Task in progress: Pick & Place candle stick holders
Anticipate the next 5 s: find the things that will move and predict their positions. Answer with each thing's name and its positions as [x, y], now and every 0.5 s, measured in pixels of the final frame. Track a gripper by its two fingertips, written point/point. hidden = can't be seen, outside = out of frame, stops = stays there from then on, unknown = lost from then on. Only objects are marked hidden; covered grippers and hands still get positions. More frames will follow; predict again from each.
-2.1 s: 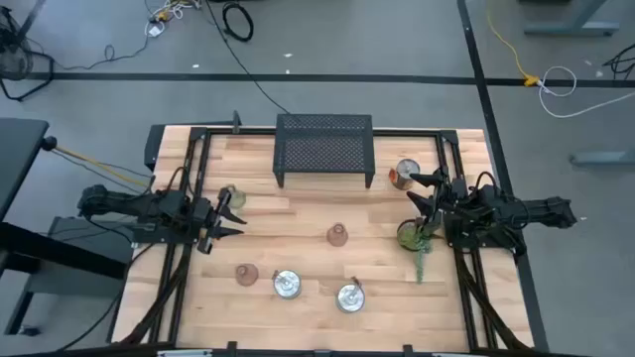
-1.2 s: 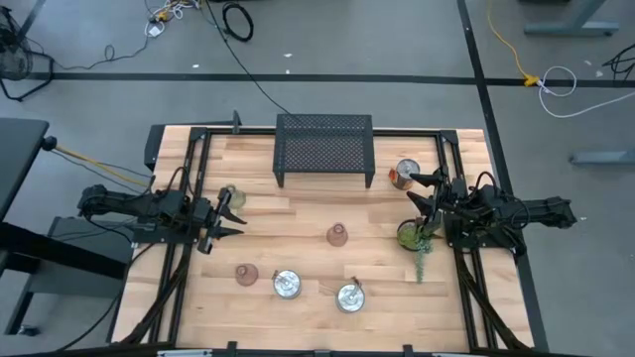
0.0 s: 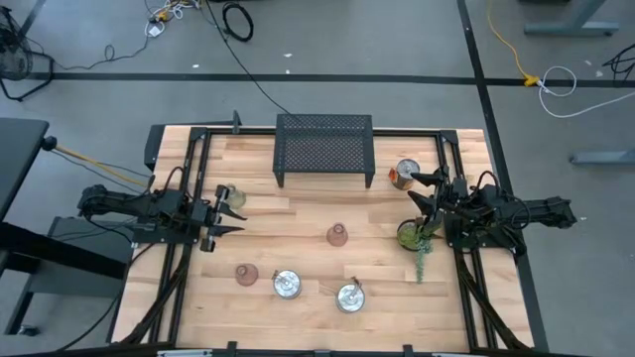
tin can with orange label: [404, 175] [404, 175] [404, 175] [404, 175] [404, 175] [403, 175] [403, 175] [403, 175] [405, 173] [401, 141] [368, 125]
robot's left gripper: [246, 221]/[244, 229] [246, 214]/[244, 222] [242, 201]/[241, 209] [242, 208]/[239, 216] [242, 204]/[240, 211] stops
robot's right gripper: [407, 191]/[410, 174] [416, 168]/[423, 157] [432, 141]/[447, 135] [424, 148]/[440, 143] [413, 164]/[427, 160] [414, 169]/[425, 166] [412, 168]/[418, 166] [416, 168]/[416, 168] [416, 162]/[416, 162] [416, 130]/[416, 130] [377, 109]/[377, 109]

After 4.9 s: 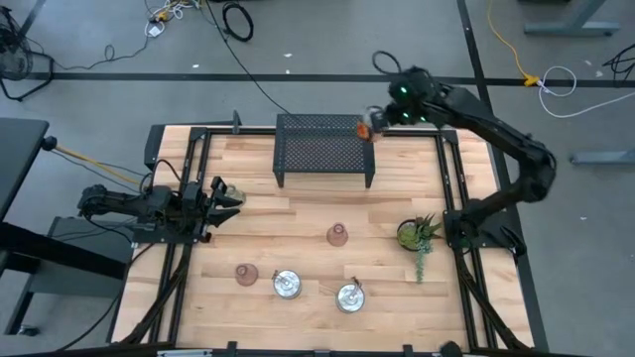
tin can with orange label: [371, 125] [355, 124] [350, 121] stops
robot's right gripper: [384, 113]/[384, 113] [366, 111]/[366, 111] [363, 106]/[363, 106] [360, 108]/[360, 108] [357, 109]/[357, 109] [356, 108]/[359, 107] [356, 103]/[361, 101] [345, 135]/[349, 132] [350, 195]/[351, 191] [355, 243]/[356, 239] [359, 248]/[360, 244]

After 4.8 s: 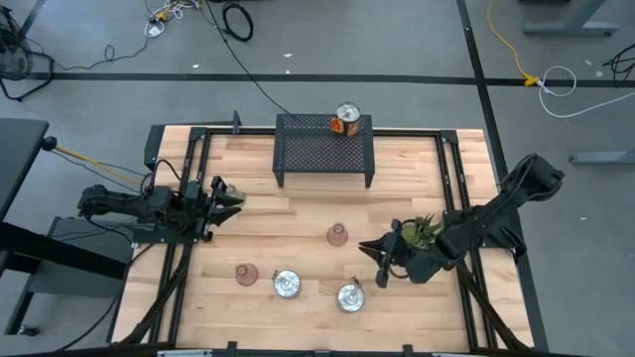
pink glass candlestick holder: [337, 235] [337, 235] [337, 235] [337, 235] [337, 233] [337, 231] [344, 205] [355, 163] [347, 152] stops
robot's right gripper: [358, 248]/[359, 245] [353, 249]/[356, 240] [344, 247]/[351, 231] [336, 240]/[344, 225] [326, 235]/[333, 224] [324, 234]/[327, 228] [336, 203]/[340, 195] [347, 156]/[351, 150] [339, 148]/[343, 142] [340, 142]/[345, 137] [341, 140]/[346, 136]

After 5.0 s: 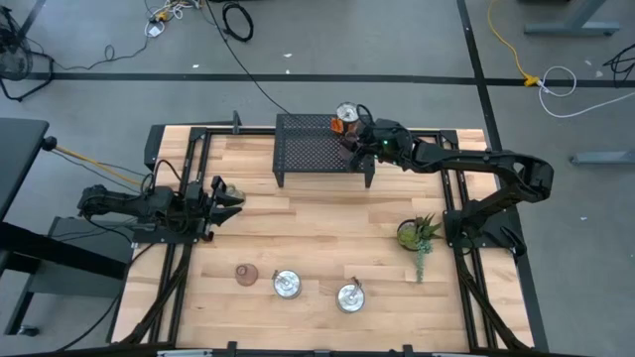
robot's left gripper: [244, 202]/[242, 209] [244, 202]/[242, 209] [244, 201]/[242, 209] [244, 201]/[242, 209] [244, 186]/[245, 193] [234, 183]/[237, 189] [229, 184]/[241, 196] [227, 185]/[241, 197] [235, 184]/[247, 197] [220, 184]/[235, 195] [224, 189]/[239, 200]
robot's right gripper: [341, 140]/[346, 136] [342, 141]/[346, 136] [340, 143]/[348, 135] [338, 139]/[348, 130] [350, 135]/[359, 126] [353, 147]/[361, 137] [351, 151]/[359, 141] stops

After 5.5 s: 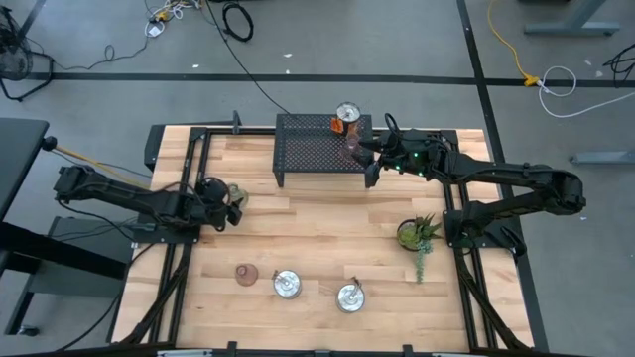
pale green glass candlestick holder: [238, 197] [257, 173] [268, 151] [267, 139] [267, 139] [267, 139] [267, 139] [266, 140] stops
robot's left gripper: [231, 186]/[244, 198] [239, 192]/[242, 195] [242, 192]/[242, 193] [241, 175]/[243, 176] [233, 154]/[247, 160] [240, 144]/[255, 147] [257, 133]/[271, 136] [253, 126]/[267, 128] [254, 128]/[268, 130] [250, 128]/[265, 131] [248, 131]/[262, 134]

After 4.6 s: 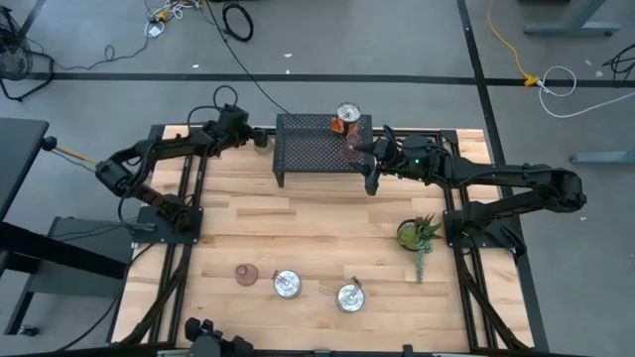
robot's left gripper: [248, 129]/[263, 132] [248, 131]/[261, 133] [254, 132]/[257, 133] [255, 132]/[255, 132] [252, 132]/[256, 133] [256, 134]/[265, 137] [257, 135]/[268, 139] stops

